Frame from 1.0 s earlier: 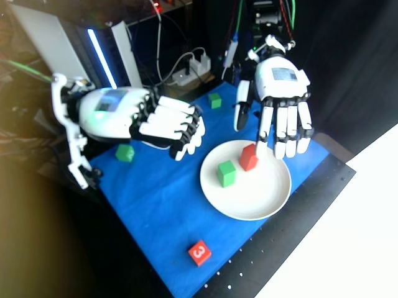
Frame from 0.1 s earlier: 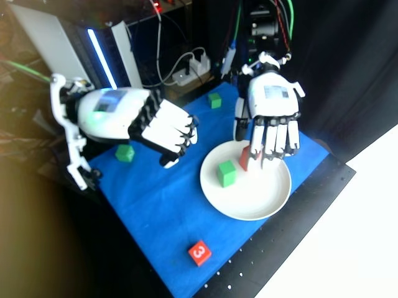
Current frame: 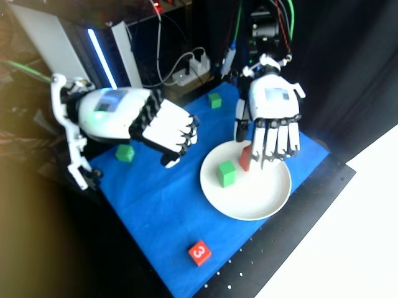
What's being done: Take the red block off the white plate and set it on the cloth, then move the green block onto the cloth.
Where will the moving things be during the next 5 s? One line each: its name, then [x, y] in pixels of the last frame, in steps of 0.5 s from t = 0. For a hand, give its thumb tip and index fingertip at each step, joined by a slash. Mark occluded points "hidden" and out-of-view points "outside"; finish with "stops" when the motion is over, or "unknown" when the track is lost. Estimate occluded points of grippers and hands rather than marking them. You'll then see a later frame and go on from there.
red rectangular block: [249, 157] [249, 157] [249, 153] [250, 134] [234, 109] [224, 107] [218, 113] stops
left robot hand: [170, 125]/[194, 135] [170, 125]/[194, 135] [170, 125]/[195, 135] [170, 125]/[194, 135] [170, 124]/[194, 133] [170, 125]/[193, 133] [170, 124]/[194, 132] [170, 124]/[193, 133] [186, 127]/[210, 134] [209, 138]/[232, 144] [223, 150]/[246, 155]
right robot hand: [239, 141]/[252, 168] [239, 145]/[251, 171] [248, 141]/[251, 157] [247, 123]/[251, 137] [230, 98]/[231, 107] [220, 98]/[221, 106] [210, 99]/[220, 116] [203, 96]/[222, 116] [209, 90]/[236, 108] [221, 88]/[253, 106] [227, 90]/[258, 107]

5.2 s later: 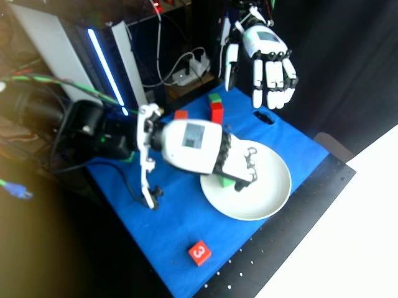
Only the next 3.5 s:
green rectangular block: [226, 173] hidden hidden hidden [207, 143] [182, 134] [173, 129] hidden
left robot hand: [226, 153]/[250, 158] [226, 161]/[244, 167] [224, 163]/[240, 168] [215, 151]/[232, 157] [201, 132]/[219, 140] [176, 124]/[193, 132] [165, 121]/[181, 126] [162, 120]/[178, 125]
right robot hand: [227, 91]/[257, 107] [226, 90]/[256, 107] [225, 89]/[255, 106] [228, 89]/[257, 105] [231, 88]/[259, 104] [232, 87]/[260, 103] stops

